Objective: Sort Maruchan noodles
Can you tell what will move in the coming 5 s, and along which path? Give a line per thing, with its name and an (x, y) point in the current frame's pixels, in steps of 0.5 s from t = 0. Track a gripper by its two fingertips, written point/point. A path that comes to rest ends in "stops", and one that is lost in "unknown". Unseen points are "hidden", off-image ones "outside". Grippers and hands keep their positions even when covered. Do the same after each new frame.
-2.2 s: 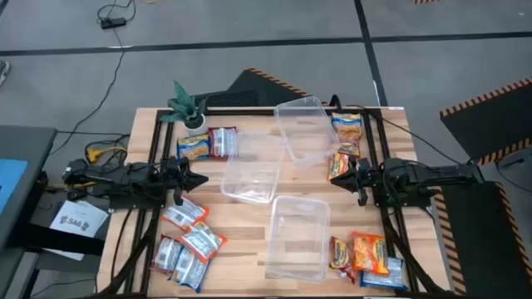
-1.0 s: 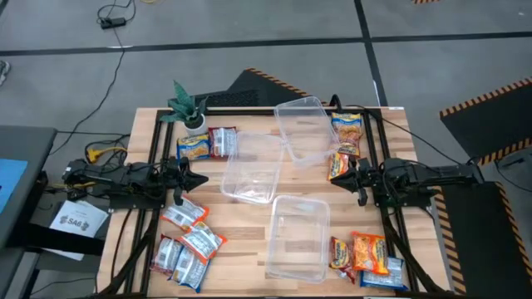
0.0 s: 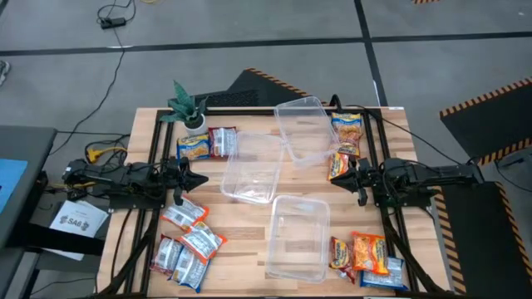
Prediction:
robot's right gripper: (331, 182)/(330, 180) (331, 182)/(330, 180) (331, 182)/(330, 180) (331, 182)/(330, 180) (331, 182)/(330, 180) (334, 173)/(334, 170) (358, 115)/(358, 115) (357, 122)/(362, 125) (349, 133)/(361, 140) (347, 139)/(360, 145) (353, 143)/(355, 144)

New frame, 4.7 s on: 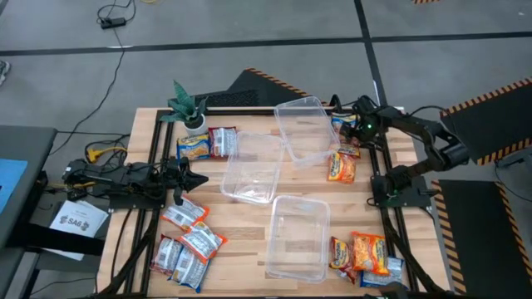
dark red and yellow noodle packet: (348, 144) (349, 139) (335, 135) (321, 130) (308, 127) stops
robot's left gripper: (209, 180)/(209, 180) (209, 180)/(209, 180) (209, 180)/(209, 180) (209, 180)/(209, 180) (209, 180)/(209, 180) (209, 180)/(209, 180) (206, 176)/(206, 176) (198, 145)/(198, 145) (204, 143)/(204, 143) (213, 142)/(219, 144) (219, 145)/(228, 146)
robot's right gripper: (348, 142)/(359, 147) (356, 140)/(357, 141) (363, 104)/(364, 105) (324, 110)/(324, 110) (312, 123)/(314, 123) (307, 114)/(315, 115) (306, 102)/(312, 100) (323, 103)/(326, 99) stops

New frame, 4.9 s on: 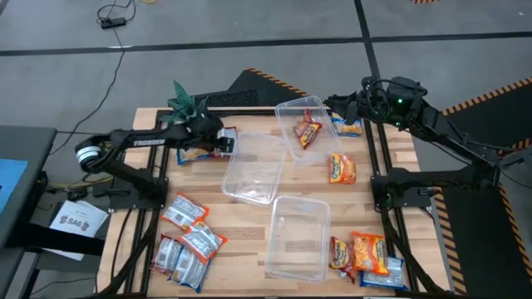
dark red and white noodle packet: (223, 142) (223, 142) (225, 145) (225, 145) (230, 145) (236, 144) (231, 145) (228, 133) (249, 114) (282, 100) (308, 109)
robot's left gripper: (219, 144)/(228, 145) (219, 146)/(226, 148) (222, 146)/(222, 146) (220, 140)/(221, 140) (216, 145)/(226, 147) (223, 151)/(234, 153) (225, 151)/(225, 151) (219, 133)/(219, 133) (221, 101)/(221, 101) (271, 95)/(271, 95) (299, 103)/(299, 103)

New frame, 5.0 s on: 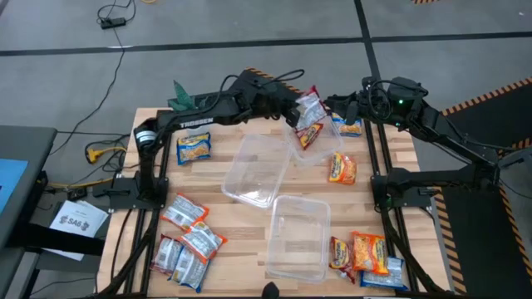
dark red and white noodle packet: (308, 109) (301, 130) stops
robot's left gripper: (299, 103)/(299, 103) (296, 102)/(303, 108) (263, 86)/(267, 95) (216, 103)/(218, 111) stops
robot's right gripper: (323, 101)/(327, 98) (323, 102)/(327, 98) (323, 106)/(327, 102) (323, 107)/(327, 104) (349, 171)/(357, 168) (343, 174)/(353, 172) (340, 169)/(351, 167) (342, 171)/(346, 170) (349, 174)/(349, 174) (345, 176)/(348, 175) (337, 175)/(352, 173)

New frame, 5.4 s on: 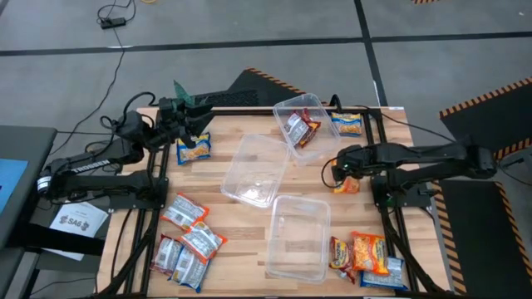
orange noodle packet: (345, 177) (344, 176) (349, 177) (350, 174) (312, 167) (271, 166) (256, 171) (257, 177) stops
robot's left gripper: (213, 105)/(215, 112) (213, 105)/(215, 112) (213, 105)/(215, 112) (213, 105)/(215, 112) (213, 105)/(215, 112) (213, 105)/(215, 112) (213, 105)/(215, 112) (210, 131)/(216, 135) (193, 152)/(202, 155) (199, 150)/(208, 154) (204, 154)/(204, 154)
robot's right gripper: (337, 175)/(355, 173) (334, 177)/(354, 174) (342, 176)/(351, 175) (348, 173)/(350, 173) (314, 162)/(315, 161) (261, 162)/(262, 160) (259, 159)/(263, 152) (290, 138)/(296, 130) stops

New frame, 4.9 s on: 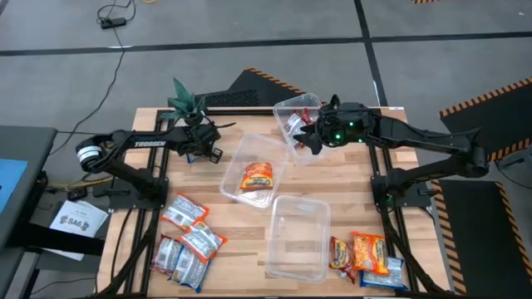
blue and yellow noodle packet: (199, 149) (201, 152) (235, 176) (269, 199) (303, 223) (292, 228) (288, 230) stops
robot's left gripper: (203, 153)/(204, 153) (204, 151)/(204, 151) (210, 139)/(210, 139) (272, 164)/(272, 164) (298, 218)/(298, 218) (297, 223)/(296, 230) (281, 181)/(281, 196) (249, 159)/(252, 170) (247, 165)/(248, 176) stops
robot's right gripper: (293, 137)/(300, 129) (293, 137)/(300, 129) (293, 135)/(301, 127) (300, 127)/(306, 120) (319, 125)/(319, 117) (319, 143)/(317, 137) (337, 189)/(333, 183) (376, 236)/(387, 224) (367, 265)/(379, 251) (363, 269)/(374, 256) (371, 263)/(371, 262)

